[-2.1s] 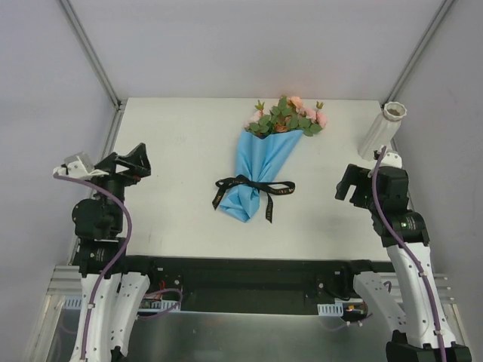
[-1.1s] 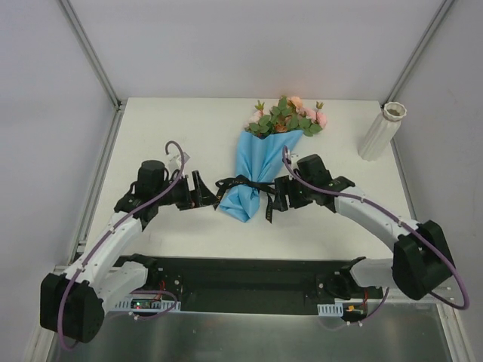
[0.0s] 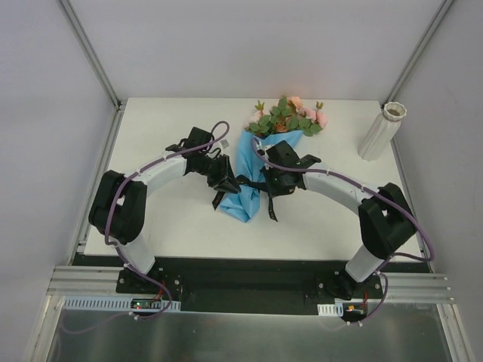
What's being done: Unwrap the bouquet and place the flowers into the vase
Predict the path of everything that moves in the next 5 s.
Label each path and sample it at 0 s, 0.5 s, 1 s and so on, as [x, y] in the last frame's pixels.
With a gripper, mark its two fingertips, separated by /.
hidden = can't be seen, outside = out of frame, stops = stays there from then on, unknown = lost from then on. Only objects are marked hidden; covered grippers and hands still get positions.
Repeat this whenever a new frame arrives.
black ribbon with gold lettering: [251, 190] [262, 192] [269, 194] [266, 197] [263, 198] [262, 196] [268, 190] [275, 194] [280, 206] [274, 212] [276, 214]
blue wrapping paper: [257, 169] [267, 177] [273, 183] [269, 184] [268, 184] [266, 182] stops
pale pink flower stem: [251, 147] [258, 154] [262, 160] [259, 159] stops
peach flower stem: [274, 138] [278, 143] stops
robot's left gripper: [238, 191]/[241, 189] [239, 197]/[242, 196] [238, 186]/[247, 183] [261, 193]/[263, 193] [262, 201]/[264, 201] [257, 207]/[258, 207] [256, 207]/[257, 207] [255, 208]/[257, 208] [248, 202]/[259, 201] [213, 193]/[226, 190] [217, 207]/[229, 207]
robot's right gripper: [269, 194]/[269, 194] [275, 178]/[275, 178] [271, 187]/[271, 187] [265, 189]/[265, 189] [263, 187]/[263, 187] [273, 179]/[273, 179] [305, 167]/[305, 167] [337, 157]/[337, 157] [344, 194]/[344, 194] [334, 212]/[334, 212] [298, 212]/[314, 210]

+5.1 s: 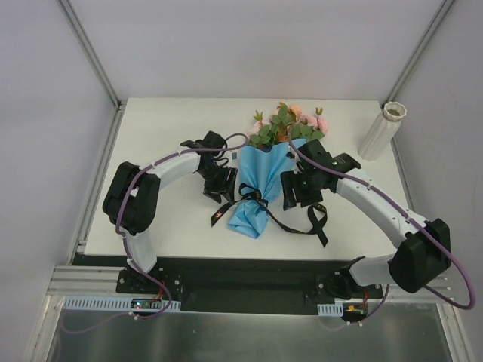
black ribbon with gold lettering: [278, 214] [278, 215] [282, 216] [282, 215] [277, 208] [270, 198] [259, 193] [252, 199] [253, 204] stops
blue wrapping paper: [263, 181] [263, 181] [263, 181] [263, 181] [265, 182] [264, 183] [260, 182] [254, 181] stops
robot's left gripper: [221, 201]/[233, 202] [229, 202]/[237, 204] [231, 205]/[239, 207] [234, 205]/[235, 205] [230, 182]/[231, 182] [220, 146]/[221, 146] [194, 122]/[195, 122] [186, 152]/[189, 152] [191, 180]/[206, 176] [228, 193]/[231, 192] [228, 201]/[230, 200]
robot's right gripper: [285, 209]/[300, 206] [256, 209]/[266, 205] [250, 210]/[257, 207] [251, 210]/[255, 208] [258, 210]/[258, 210] [262, 214]/[264, 214] [265, 207]/[269, 206] [261, 198]/[271, 196] [249, 199]/[254, 195] [247, 197]/[251, 193] [246, 198]/[248, 196]

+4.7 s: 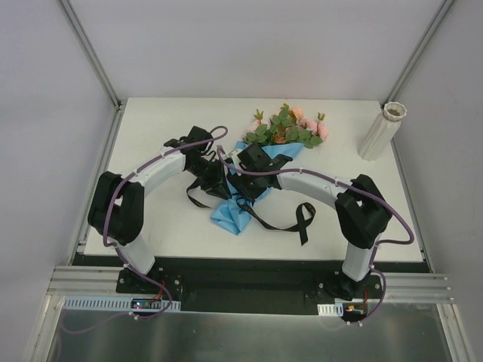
black ribbon with gold lettering: [253, 204] [251, 203] [249, 202] [249, 200] [250, 195] [252, 190] [289, 170] [363, 172] [347, 197] [392, 169] [403, 184]
robot's left gripper: [229, 197]/[232, 196] [229, 202]/[230, 202] [227, 208]/[227, 208] [225, 206]/[225, 205] [234, 191]/[239, 190] [247, 204]/[249, 203] [245, 206]/[248, 205] [244, 204]/[247, 203] [244, 186]/[250, 185] [238, 181]/[249, 180] [230, 176]/[244, 174]
robot's right gripper: [246, 198]/[250, 195] [248, 197]/[248, 197] [251, 193]/[251, 193] [265, 183]/[265, 183] [272, 175]/[272, 175] [272, 161]/[272, 161] [326, 125]/[326, 125] [452, 122]/[452, 122] [387, 159]/[387, 159] [477, 125]/[477, 125] outside

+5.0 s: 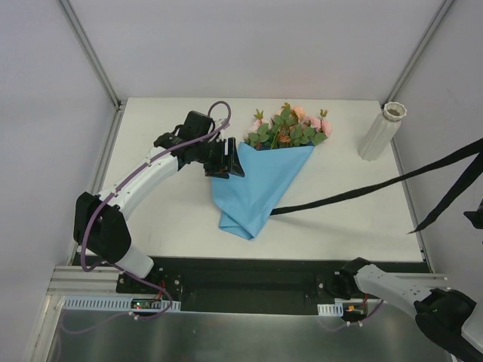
black ribbon with gold lettering: [404, 186] [408, 207] [379, 210] [357, 208] [353, 217] [360, 223] [367, 233] [369, 236] stops
robot's left gripper: [230, 176]/[244, 174] [227, 176]/[242, 174] [227, 177]/[242, 174] [223, 184]/[238, 181] [207, 195]/[225, 186] [209, 201]/[225, 193] [215, 201]/[228, 195] [217, 202]/[232, 196] [214, 208]/[230, 201] [216, 201]/[227, 194] [251, 187]/[252, 186]
robot's right gripper: outside outside [395, 103]/[395, 103] [412, 164]/[412, 164] [399, 221]/[399, 221] [433, 216]/[433, 216] [433, 206]/[434, 206] [382, 212]/[396, 220] [325, 209]/[343, 214] [313, 214]/[331, 216] [324, 210]/[346, 213]

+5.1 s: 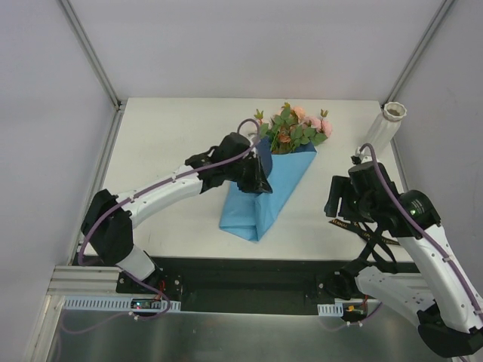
black ribbon with gold lettering: [370, 237] [373, 235] [376, 234] [375, 234] [373, 235] [373, 235] [373, 235] [376, 235] stops
blue wrapping paper: [263, 188] [277, 196] [290, 203] [292, 206] [291, 207] [291, 207] [289, 206] [281, 203] [277, 201] stops
robot's left gripper: [269, 191]/[272, 190] [292, 216]/[307, 219] [286, 218]/[300, 227] [259, 193]/[276, 205] [262, 201]/[274, 215] [260, 206]/[261, 207] [245, 179]/[246, 179] [189, 182]/[203, 181] [188, 198]/[214, 192] [200, 222]/[217, 211] [212, 197]/[227, 188]
robot's right gripper: [327, 208]/[350, 211] [344, 196]/[371, 200] [331, 187]/[359, 190] [326, 204]/[344, 209] [329, 205]/[347, 212] [329, 206]/[347, 213] [317, 200]/[334, 206] [284, 191]/[301, 197] [275, 192]/[291, 197] [272, 200]/[285, 204] [262, 195]/[273, 199]

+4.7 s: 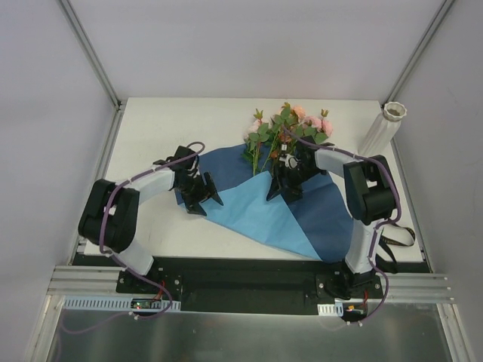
blue wrapping paper: [277, 201] [277, 202] [275, 204] [269, 211] [262, 221] stops
pale pink flower stem: [257, 155] [257, 155] [257, 155] [257, 155] [257, 155] [257, 155] [257, 155] [257, 155] [254, 152] [252, 129] [261, 109]
robot's left gripper: [206, 213]/[222, 203] [212, 191]/[227, 182] [184, 177]/[203, 167] [183, 193]/[201, 181] [220, 200]/[236, 195] [250, 176]/[257, 177] [255, 174]/[262, 174] [250, 176]/[256, 176] [252, 175]/[253, 175] [247, 147]/[249, 147] [255, 136]/[256, 136]
robot's right gripper: [267, 200]/[279, 204] [260, 195]/[270, 199] [246, 227]/[256, 222] [249, 262]/[256, 246] [274, 224]/[294, 221] [299, 198]/[318, 204] [303, 197]/[324, 203] [304, 198]/[323, 204] [305, 199]/[325, 203] [304, 198]/[324, 203] [296, 176]/[313, 181]

